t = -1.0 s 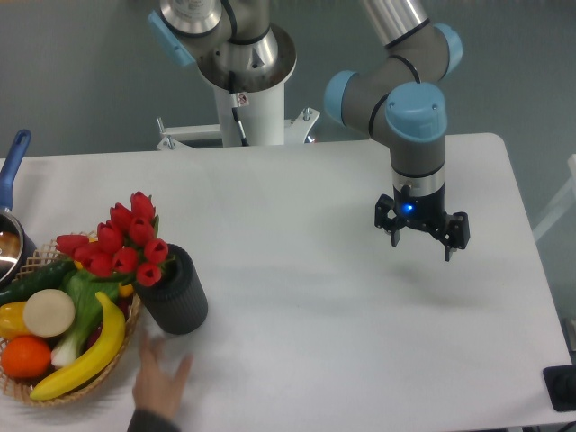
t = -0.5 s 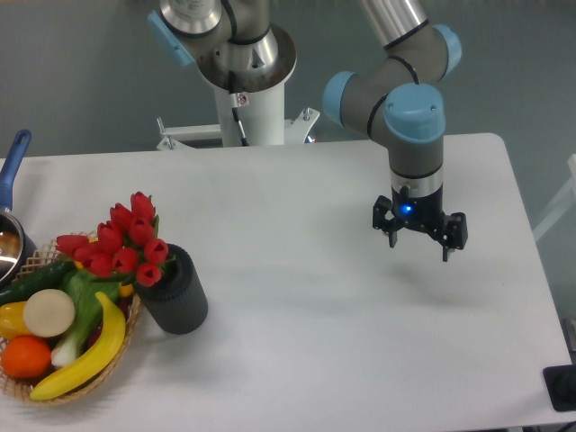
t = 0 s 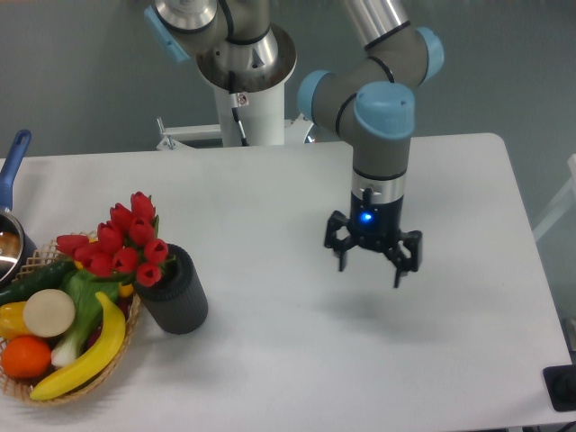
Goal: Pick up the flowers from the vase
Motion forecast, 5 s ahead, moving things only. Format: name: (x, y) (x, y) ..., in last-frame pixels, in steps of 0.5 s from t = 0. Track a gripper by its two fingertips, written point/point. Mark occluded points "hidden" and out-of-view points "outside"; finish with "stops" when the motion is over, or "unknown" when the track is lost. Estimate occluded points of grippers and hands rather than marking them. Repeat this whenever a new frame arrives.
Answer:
red tulip bouquet: (126, 247) (126, 247) (126, 247) (126, 247) (122, 246) (112, 243) (115, 245) (121, 237) (129, 222) (151, 195) (207, 185)
dark ribbed cylindrical vase: (172, 290) (172, 290) (172, 290) (172, 290) (170, 290) (166, 288) (169, 274) stops
gripper: (395, 282)/(345, 267) (323, 296)/(271, 267) (232, 270)/(190, 229) (177, 252)/(143, 209) (160, 263)/(130, 221) (141, 245)/(141, 245) (144, 243)/(144, 243) (148, 234)/(148, 234) (156, 219)/(156, 219) (165, 196)/(165, 196) (219, 176)/(219, 176)

